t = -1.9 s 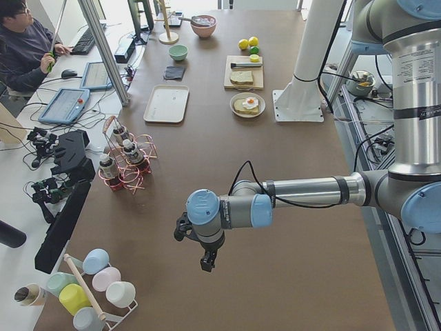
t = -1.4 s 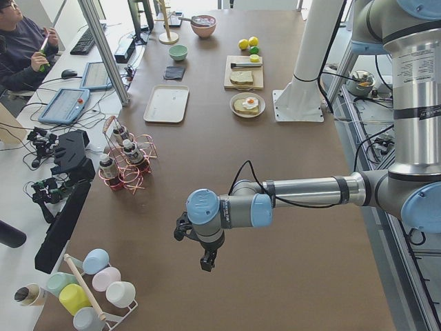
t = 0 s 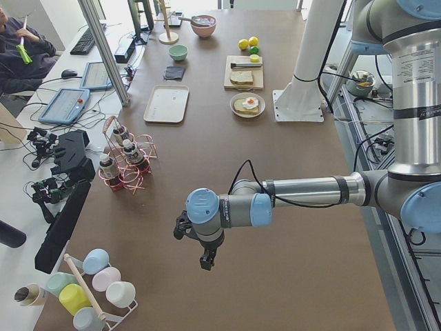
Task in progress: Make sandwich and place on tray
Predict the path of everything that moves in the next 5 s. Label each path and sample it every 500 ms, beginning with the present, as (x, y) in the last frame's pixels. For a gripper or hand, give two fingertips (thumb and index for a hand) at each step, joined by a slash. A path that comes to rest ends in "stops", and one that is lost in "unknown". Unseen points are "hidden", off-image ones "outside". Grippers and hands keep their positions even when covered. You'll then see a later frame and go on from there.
hand on the right: (19, 31)/(17, 35) (21, 34)/(18, 37) (23, 36)/(19, 40) (24, 39)/(19, 43) (28, 45)/(23, 49) (35, 52)/(30, 56) (41, 59)/(37, 63) stops
robot's left gripper: (211, 264)/(220, 239) (211, 263)/(220, 238) (211, 263)/(220, 238) (210, 260)/(219, 236) (206, 256)/(216, 232) (196, 245)/(207, 222) (174, 211)/(188, 191) (167, 181)/(179, 161) (183, 150)/(190, 133) (202, 126)/(206, 110) (219, 113)/(222, 98)
robot's right gripper: (232, 11)/(233, 4) (232, 11)/(233, 4) (232, 11)/(233, 4) (232, 11)/(233, 4) (231, 11)/(231, 5) (226, 9)/(225, 4) (222, 7)/(221, 3) (219, 7)/(219, 3) (220, 14)/(221, 11) (224, 25)/(226, 21) (230, 42)/(233, 38)

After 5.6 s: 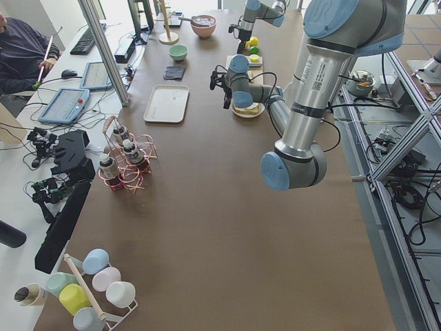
robot's right gripper: (237, 61)/(239, 57) (241, 70)/(242, 66) (244, 73)/(244, 70) (244, 74)/(245, 71) (246, 75)/(246, 72) (246, 75)/(247, 73) (246, 74)/(246, 74) (244, 68)/(245, 68) (244, 72)/(244, 72) (249, 83)/(249, 83) (252, 90)/(252, 90)

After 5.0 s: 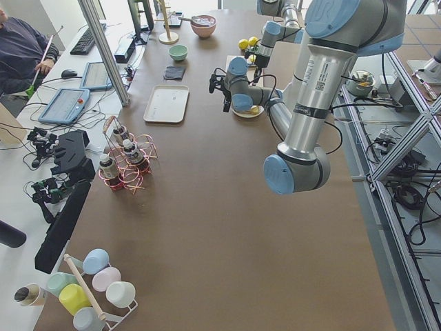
hand on the right: (40, 63)/(35, 69) (40, 64)/(35, 69) (39, 64)/(35, 70) (40, 65)/(35, 71) (43, 66)/(38, 71) (45, 66)/(40, 71) (46, 65)/(43, 70) (47, 65)/(43, 70) (47, 65)/(44, 70) (48, 66)/(45, 71) (49, 67)/(47, 72)
robot's left gripper: (225, 111)/(227, 96) (224, 111)/(227, 96) (225, 112)/(227, 97) (225, 112)/(228, 97) (229, 114)/(232, 100) (238, 118)/(241, 103) (242, 121)/(244, 107) (243, 124)/(245, 113) (247, 122)/(248, 116) (247, 119)/(247, 117) (240, 114)/(240, 114)
robot's right gripper: (252, 90)/(252, 90) (255, 94)/(255, 94) (253, 95)/(253, 95) (245, 89)/(246, 84) (219, 68)/(222, 61) (205, 39)/(206, 32) (210, 14)/(209, 8) (218, 8)/(217, 2) stops

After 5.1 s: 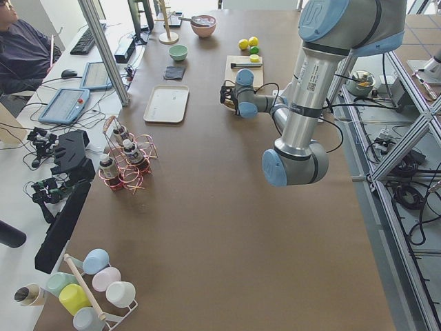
plain bread slice: (238, 97) (211, 92) (182, 88) (169, 90) (168, 95) stops
round white plate: (239, 100) (212, 94) (184, 91) (170, 93) (169, 98) stops
bread slice with fried egg: (238, 101) (211, 95) (182, 92) (169, 93) (168, 99) stops
robot's left gripper: (236, 113)/(236, 112) (211, 103)/(211, 103) (178, 98)/(179, 98) (164, 103)/(165, 102) (163, 105)/(165, 98) (160, 109)/(163, 96) (182, 126)/(187, 111) (186, 168)/(194, 150) (179, 206)/(192, 186) (190, 234)/(201, 211) (194, 243)/(204, 219)

